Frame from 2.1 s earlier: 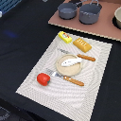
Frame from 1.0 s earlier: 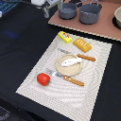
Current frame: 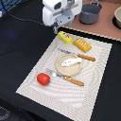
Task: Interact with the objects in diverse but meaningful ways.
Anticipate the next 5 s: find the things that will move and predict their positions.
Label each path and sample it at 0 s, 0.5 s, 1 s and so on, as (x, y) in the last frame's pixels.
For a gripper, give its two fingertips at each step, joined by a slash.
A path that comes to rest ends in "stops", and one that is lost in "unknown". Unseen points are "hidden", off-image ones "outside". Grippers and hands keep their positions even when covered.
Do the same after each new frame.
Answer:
yellow butter box: (65, 37) (65, 37) (65, 37) (65, 38) (65, 36) (67, 30) (70, 13) (70, 1) hidden hidden (66, 12)
gripper: (55, 29)/(67, 23) (59, 35)/(70, 29) (57, 41)/(68, 35) (59, 41)/(68, 36) (62, 40)/(67, 37) (66, 32)/(70, 30) (68, 13)/(73, 10) outside outside outside (67, 12)/(72, 7)

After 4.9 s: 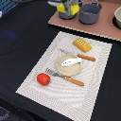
yellow butter box: (68, 9) (60, 25) (55, 42) (54, 57) (58, 71) (61, 84) (66, 91) hidden hidden (68, 92) (68, 92)
gripper: (69, 8)/(74, 4) (57, 27)/(63, 23) (49, 45)/(56, 41) (52, 60)/(60, 55) (59, 73)/(66, 68) (57, 87)/(65, 83) (62, 94)/(69, 90) (64, 97)/(71, 93) (64, 99)/(80, 89) (75, 88)/(89, 73) (83, 84)/(87, 65)

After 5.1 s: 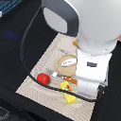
white toy fish: (71, 62) (71, 62) (71, 62) (71, 62) (71, 62) (71, 62) (73, 62) (75, 61) (86, 47) (85, 37) (80, 30)
gripper: (84, 83)/(86, 65) (85, 74)/(86, 57) (83, 66)/(83, 49) (75, 63)/(76, 47) (71, 64)/(73, 49) (70, 67)/(71, 52) (70, 68)/(71, 53) (71, 63)/(71, 58) (87, 49)/(86, 44) (92, 33)/(90, 29) (83, 28)/(81, 24)

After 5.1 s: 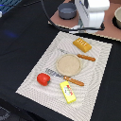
white toy fish: (79, 28) (72, 28) (65, 31) (60, 35) (61, 38) (62, 40) stops
gripper: (81, 28)/(79, 24) (73, 27)/(71, 23) (67, 30)/(66, 27) (61, 36)/(60, 32) (61, 36)/(60, 32) (67, 33)/(62, 24) (72, 30)/(71, 20) (77, 35)/(82, 24) (80, 43)/(87, 32) (79, 40)/(86, 30) (77, 40)/(86, 31)

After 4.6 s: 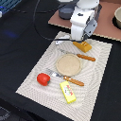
golden toy bread loaf: (82, 45) (82, 45) (82, 45) (82, 46) (82, 46) (82, 40) (81, 34) (70, 36) (60, 43) (49, 52) (46, 56)
gripper: (79, 39)/(85, 29) (76, 40)/(86, 32) (74, 42)/(84, 35) (72, 46)/(82, 39) (74, 45)/(80, 41) (79, 37)/(86, 34) (72, 30)/(81, 28) (62, 30)/(71, 29) (53, 37)/(62, 37) (43, 45)/(52, 45) (39, 49)/(48, 49)

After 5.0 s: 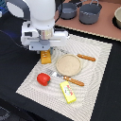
gripper: (39, 49)/(48, 49) (37, 44)/(53, 44) (33, 38)/(51, 34) (31, 42)/(45, 31) (22, 51)/(39, 39) (30, 64)/(45, 51) (34, 74)/(49, 61) (34, 77)/(47, 64) (36, 81)/(49, 68) (36, 83)/(49, 71) (37, 83)/(46, 75)

